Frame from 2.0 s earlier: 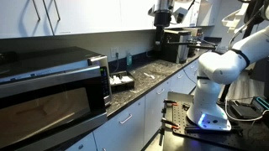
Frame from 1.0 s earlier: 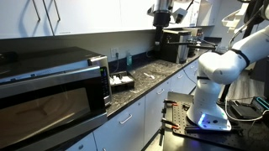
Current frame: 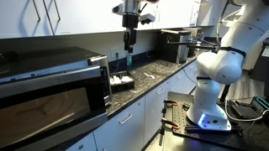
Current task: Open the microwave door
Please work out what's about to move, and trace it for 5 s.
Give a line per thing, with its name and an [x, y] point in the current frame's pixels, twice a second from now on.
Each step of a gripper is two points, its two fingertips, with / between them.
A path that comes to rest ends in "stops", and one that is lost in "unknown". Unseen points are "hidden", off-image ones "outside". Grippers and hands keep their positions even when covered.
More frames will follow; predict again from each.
gripper: [126, 50]/[130, 53] [125, 50]/[129, 53] [119, 52]/[125, 55] [104, 55]/[115, 58] [104, 60]/[114, 60] [107, 55]/[108, 55] [96, 56]/[97, 56] [93, 66]/[93, 66] [90, 73]/[90, 73] [85, 75]/[86, 75] [84, 80]/[84, 80]

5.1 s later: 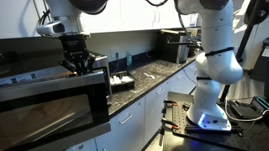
black and steel microwave door: [51, 115] [51, 115] [52, 117] [52, 122] [51, 128] [48, 133] [46, 135] [44, 136] [41, 138] stops
gripper: [84, 80]/[84, 80] [85, 78]/[85, 78] [83, 81]/[83, 81] [65, 97]/[66, 97] [47, 107]/[47, 107] [36, 110]/[36, 110] [49, 108]/[49, 108] [59, 113]/[60, 113] [83, 114]/[83, 114] [108, 111]/[109, 111] [119, 108]/[119, 108]

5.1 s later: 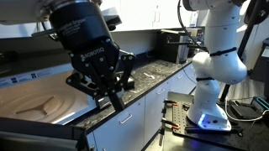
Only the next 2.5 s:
gripper: [119, 108]/[119, 108] [118, 108]/[119, 108] [150, 106]/[151, 105] [206, 101]/[207, 101] [217, 90]/[217, 90] [205, 76]/[205, 76]

